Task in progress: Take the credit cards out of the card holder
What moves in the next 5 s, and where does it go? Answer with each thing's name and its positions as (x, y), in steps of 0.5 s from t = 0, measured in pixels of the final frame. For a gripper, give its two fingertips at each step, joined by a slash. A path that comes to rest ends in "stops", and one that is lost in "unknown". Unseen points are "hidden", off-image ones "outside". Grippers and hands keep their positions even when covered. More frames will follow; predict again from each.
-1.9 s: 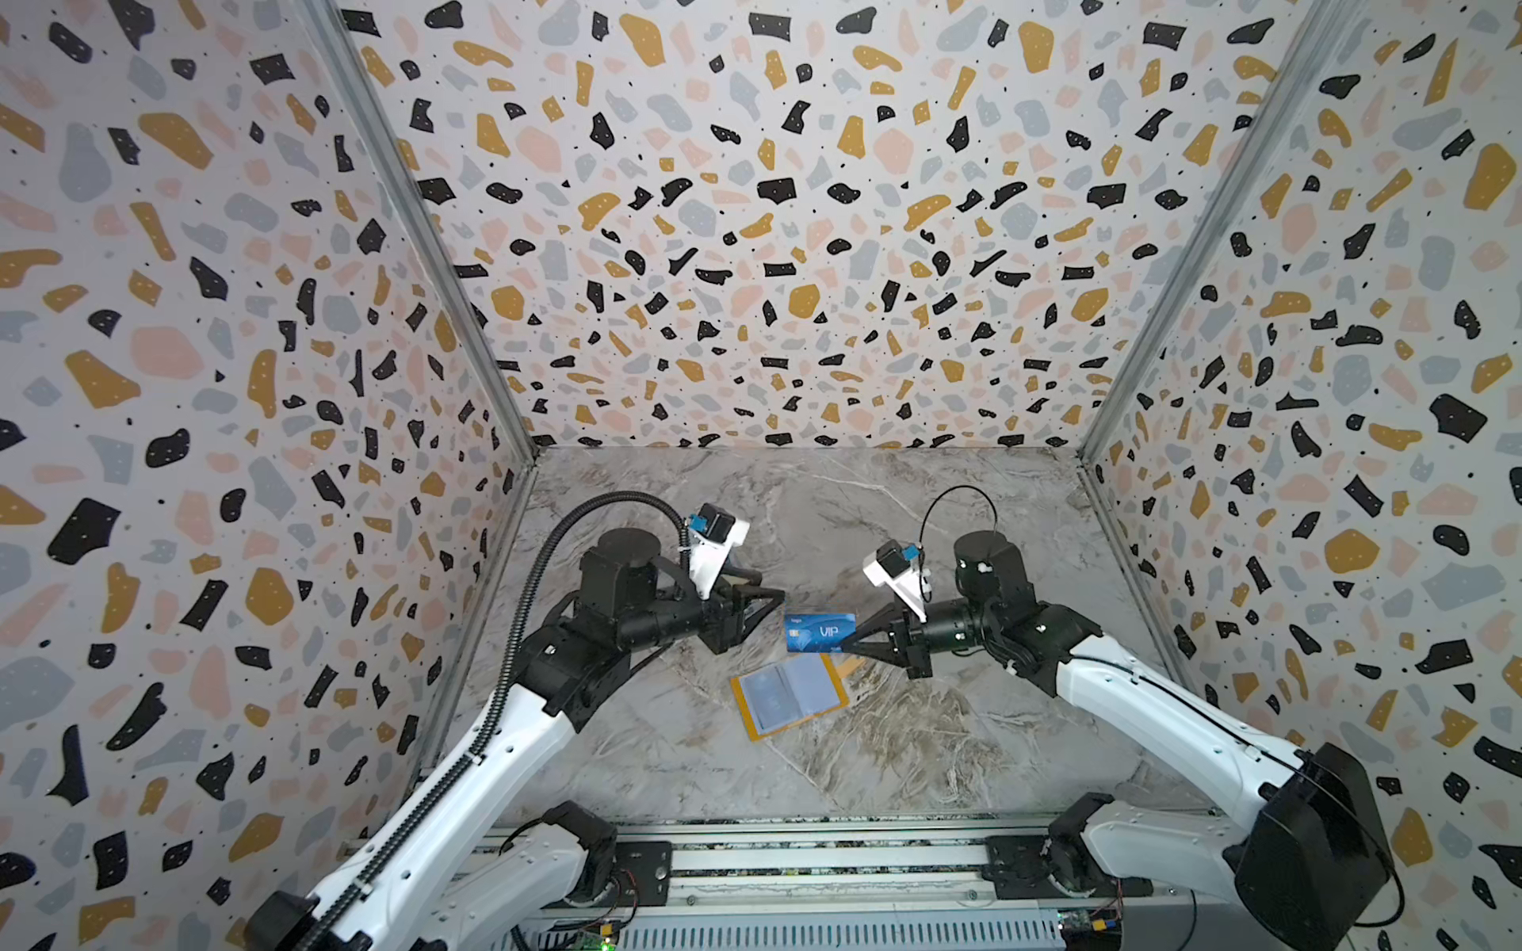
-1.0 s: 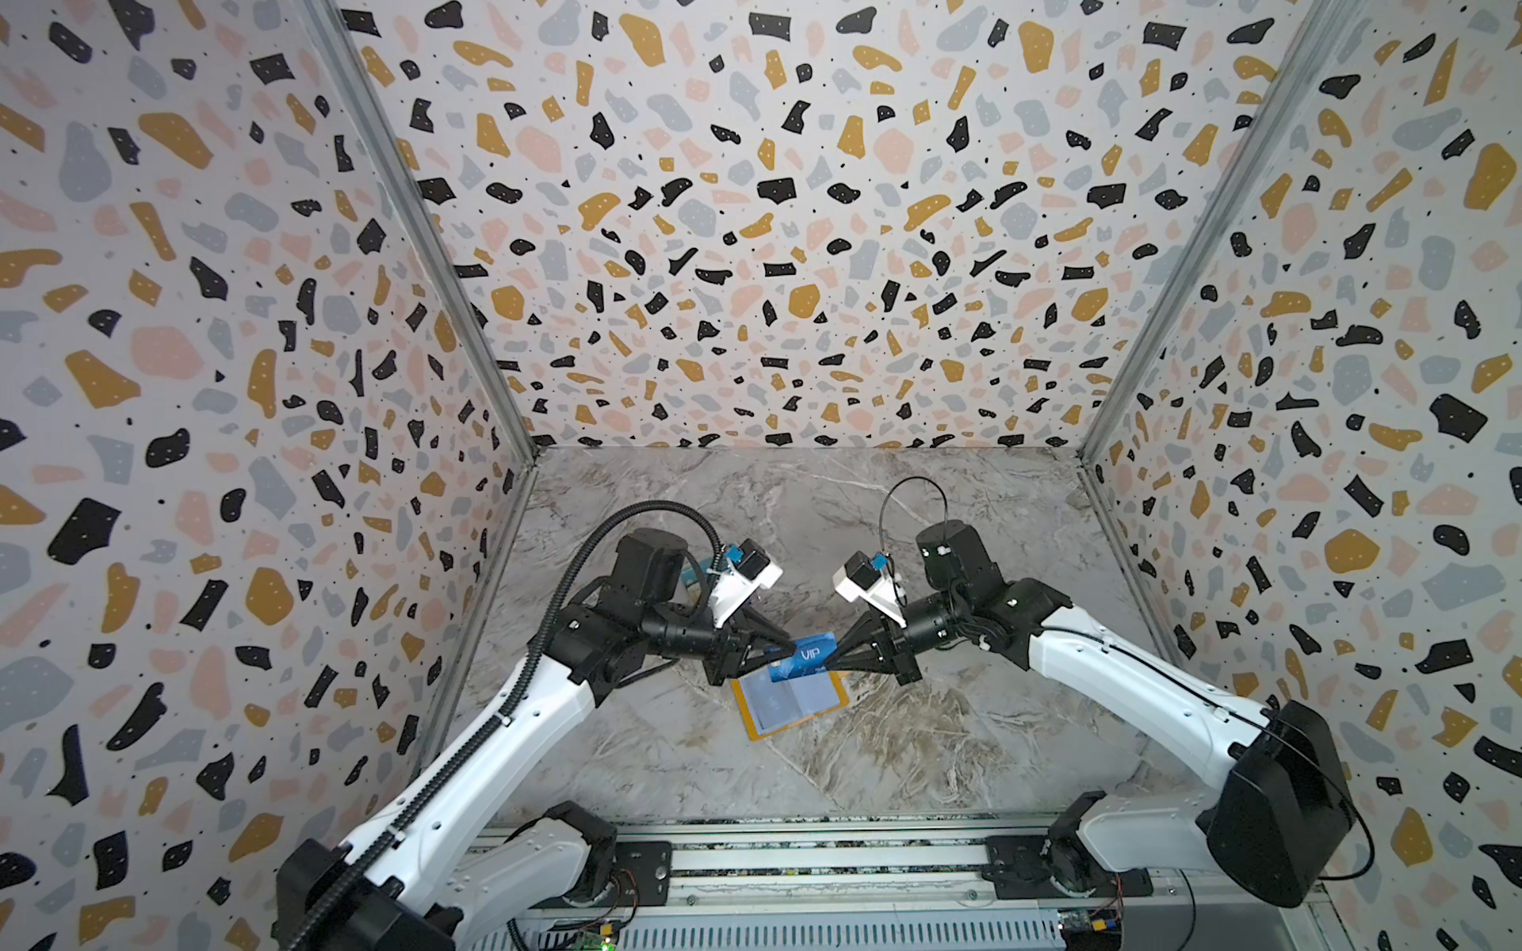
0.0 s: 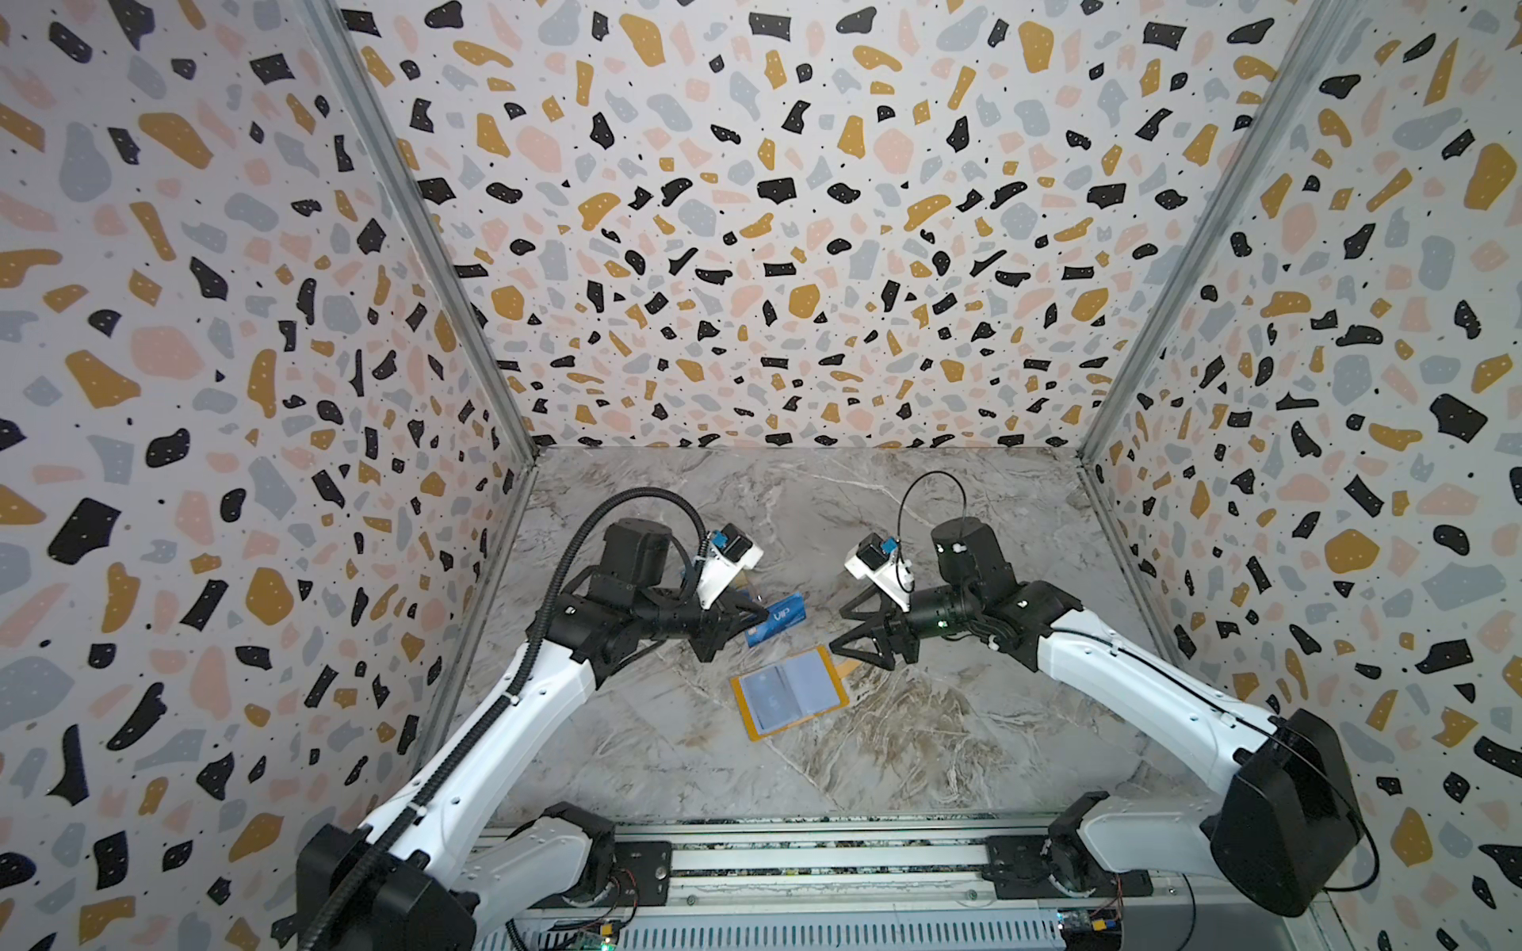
blue VIP card: (775, 621) (733, 604) stops
robot's left gripper: (765, 614)/(765, 614) (729, 593)/(729, 593) (720, 595)/(720, 595) (723, 597)/(723, 597) (722, 599)/(722, 599) (721, 605)/(722, 605) (721, 605)/(721, 605) (717, 607)/(719, 610) (714, 600)/(719, 607) (709, 577)/(718, 586) (713, 599)/(724, 604)
robot's right gripper: (831, 647)/(841, 615) (838, 627)/(860, 597) (840, 619)/(863, 591) (839, 621)/(863, 595) (840, 623)/(864, 596) (841, 627)/(866, 601) (842, 627)/(866, 601) (842, 626)/(867, 600) (842, 625)/(867, 600) (834, 621)/(861, 596) (803, 644)/(835, 618)

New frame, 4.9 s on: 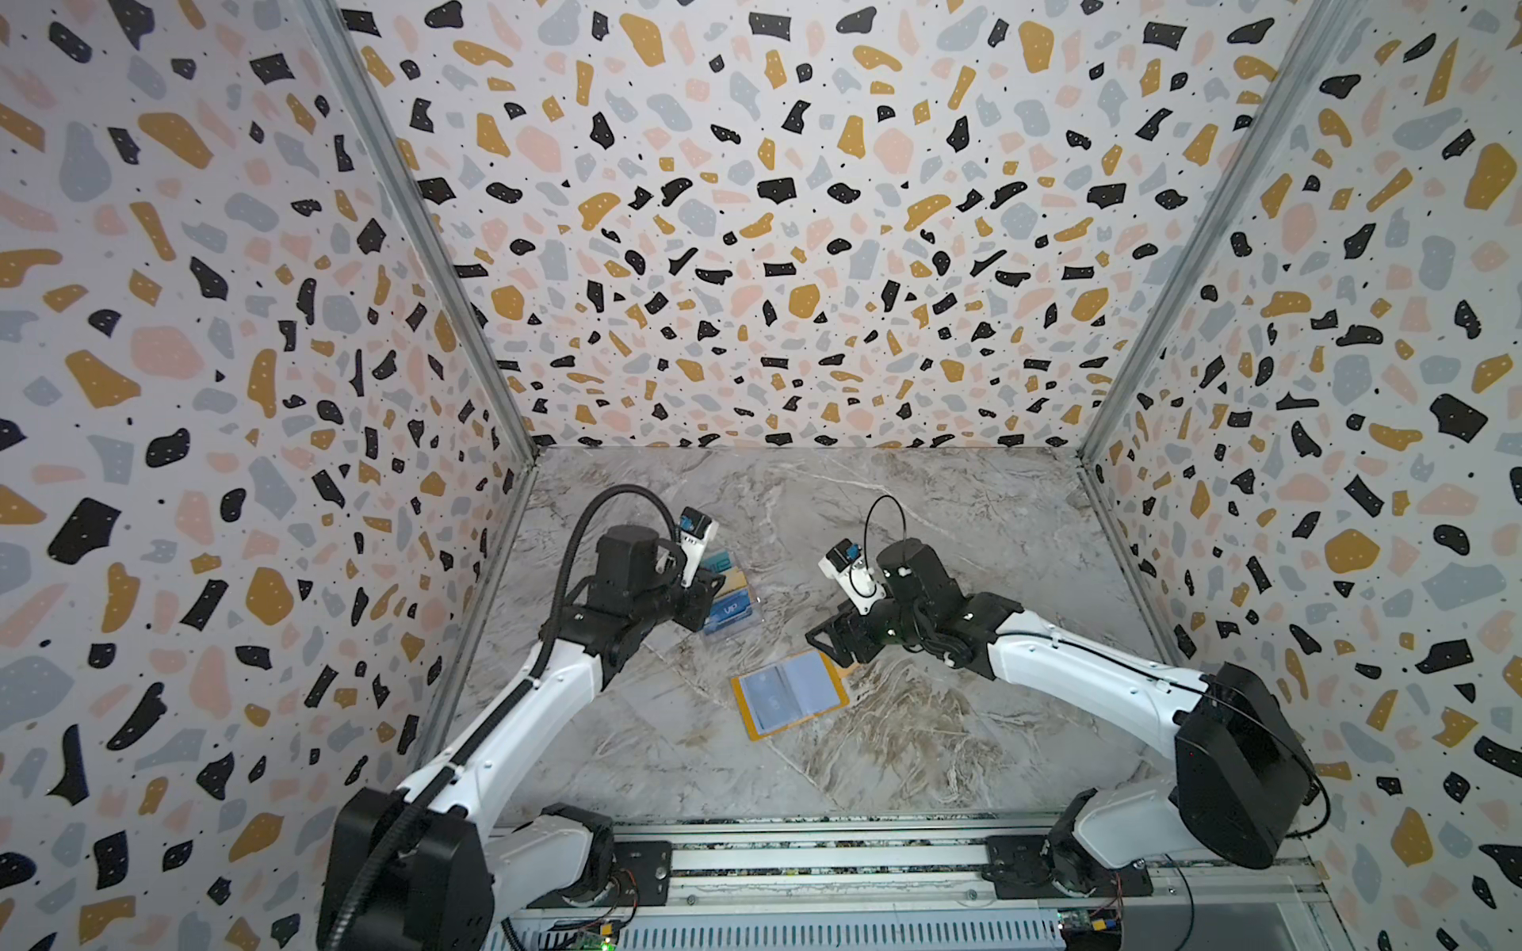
robot's left gripper: (712, 575)/(724, 580) (725, 651)/(729, 651) (733, 682)/(733, 682) (741, 695)/(741, 695) stops
robot's right gripper: (808, 638)/(838, 612) (780, 666)/(814, 639) (760, 686)/(795, 659) (757, 706)/(793, 677) (754, 703)/(789, 675) (762, 693)/(789, 674) (777, 681)/(798, 667) (804, 671)/(821, 660) (820, 661)/(837, 652) (784, 677)/(800, 668) (774, 688)/(789, 682)

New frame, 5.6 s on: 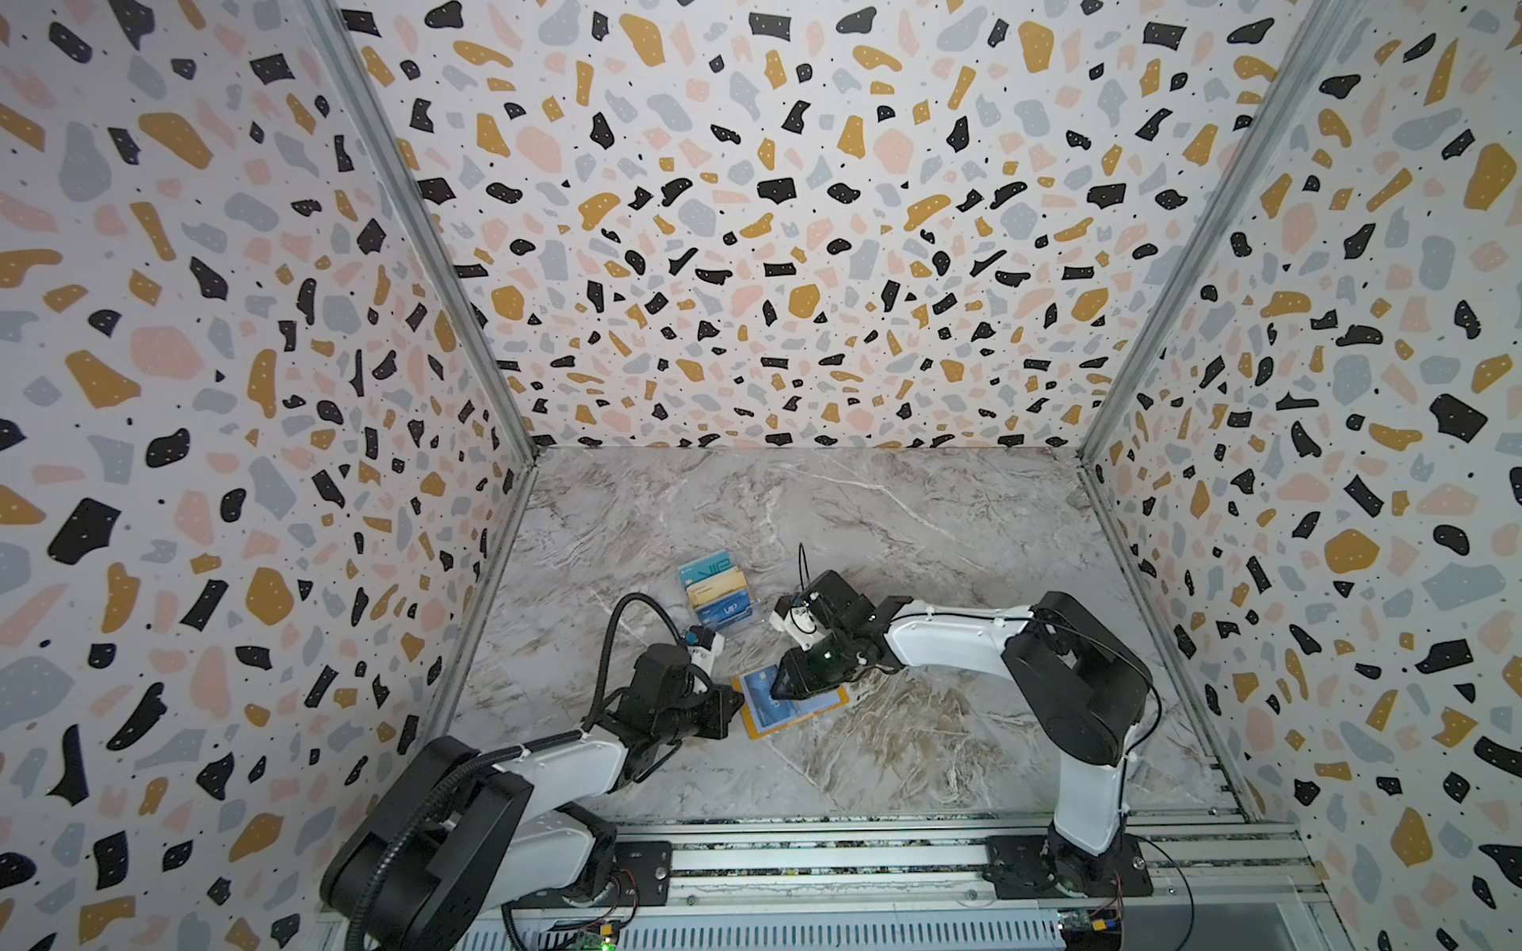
blue VIP card: (768, 697) (768, 697) (768, 696) (769, 693) (776, 687) (781, 682) (786, 676) (798, 667) stops
robot's left gripper: (740, 699)/(740, 699) (742, 699)/(742, 699) (743, 698)/(743, 698) (743, 698)/(743, 698) (743, 698)/(743, 698) (743, 698)/(743, 698) (743, 697)/(744, 697) (744, 698)/(744, 698) (743, 662)/(764, 668) (768, 639)/(786, 649) (790, 654)/(790, 654)
robot's right gripper: (772, 695)/(786, 691) (770, 695)/(781, 694) (760, 701)/(769, 701) (754, 701)/(763, 700) (762, 692)/(769, 691) (773, 684)/(777, 684) (779, 678)/(783, 678) (795, 675)/(795, 674) (807, 659)/(807, 659) (792, 663)/(792, 662) (790, 670)/(790, 670)

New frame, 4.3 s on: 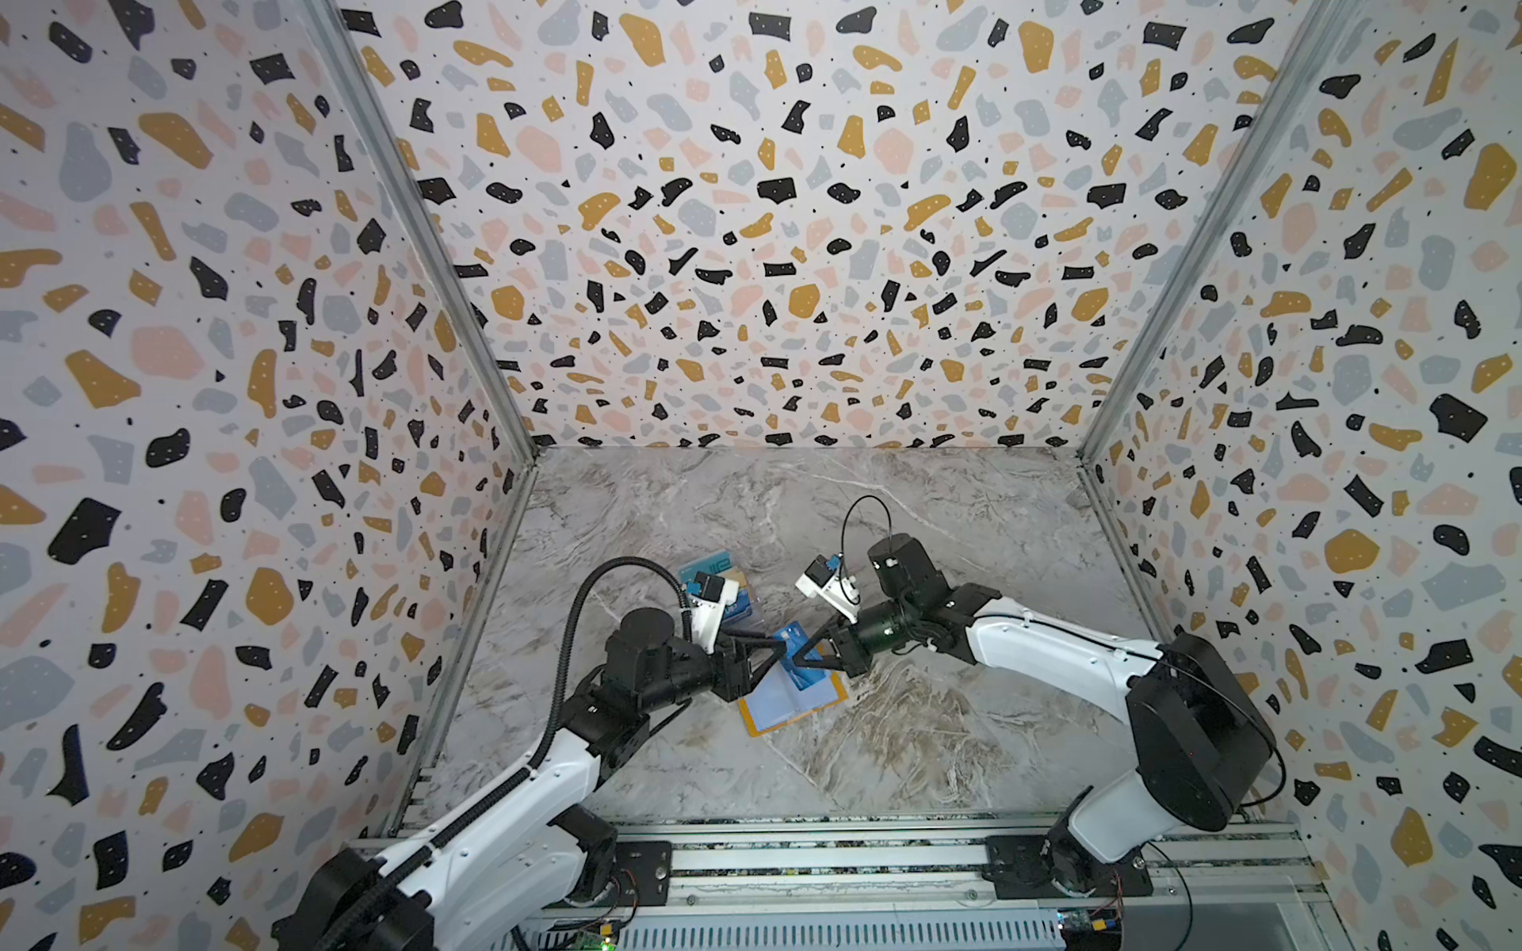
blue VIP card: (801, 659) (797, 661) (797, 653) (776, 625) (761, 613) (758, 608) (784, 603) (796, 634) (797, 660) (797, 669) (772, 634)
robot's left gripper: (765, 637)/(784, 646) (784, 649)/(788, 653) (789, 649)/(789, 649) (763, 615)/(763, 615) (746, 607)/(746, 607) (742, 605)/(742, 605) (752, 592)/(769, 603) (776, 602)/(792, 626) (780, 649)/(787, 667) (788, 669)/(788, 669) (771, 636)/(771, 637)
robot's right gripper: (795, 660)/(795, 660) (788, 667)/(788, 667) (792, 676)/(792, 659) (796, 666)/(800, 649) (784, 633)/(786, 625) (775, 621)/(775, 619) (807, 608)/(807, 607) (821, 652)/(821, 651) (821, 662)/(821, 662) (819, 670)/(819, 669) (829, 659)/(838, 628)

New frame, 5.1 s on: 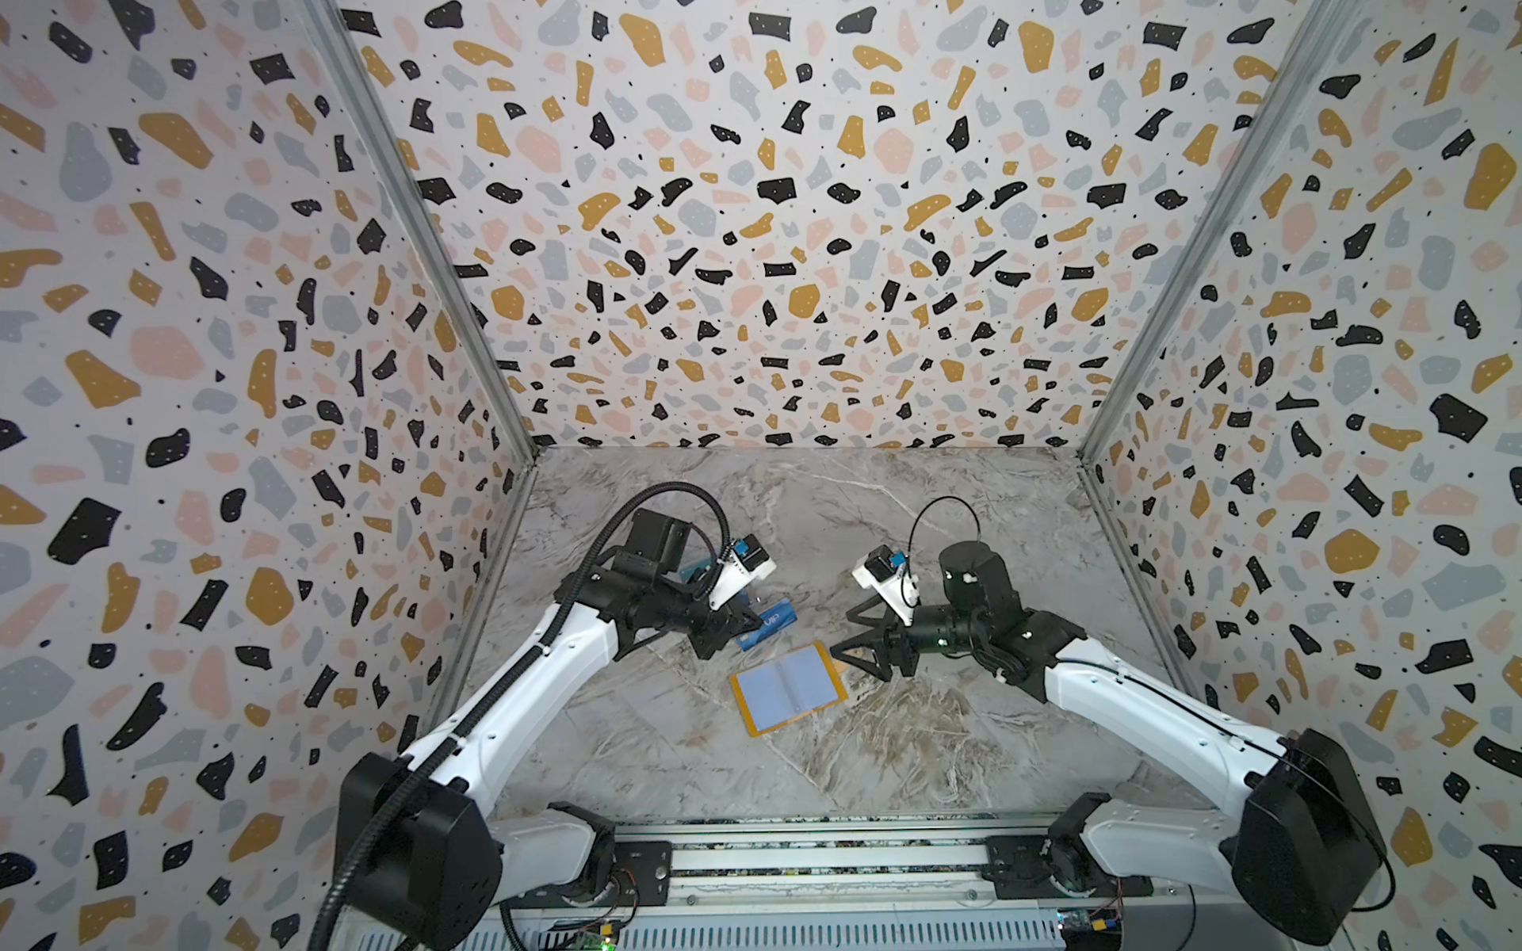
blue VIP card: (766, 625) (752, 620) (738, 615) (727, 611) stops
robot's left gripper: (759, 623)/(759, 624) (722, 602)/(722, 603) (720, 600)/(720, 601) (725, 599)/(725, 599) (724, 608)/(724, 608) (723, 613)/(723, 613) (720, 610)/(723, 615) (718, 587)/(723, 597) (673, 528)/(694, 543) (606, 592)/(655, 597) (581, 601)/(640, 596)
robot's right gripper: (832, 650)/(848, 618) (851, 626)/(881, 597) (863, 621)/(896, 593) (862, 618)/(895, 591) (868, 611)/(904, 585) (876, 605)/(914, 581) (888, 596)/(929, 574) (899, 587)/(945, 568) (919, 572)/(976, 558) (984, 578)/(1048, 580) (1004, 595)/(1067, 603)

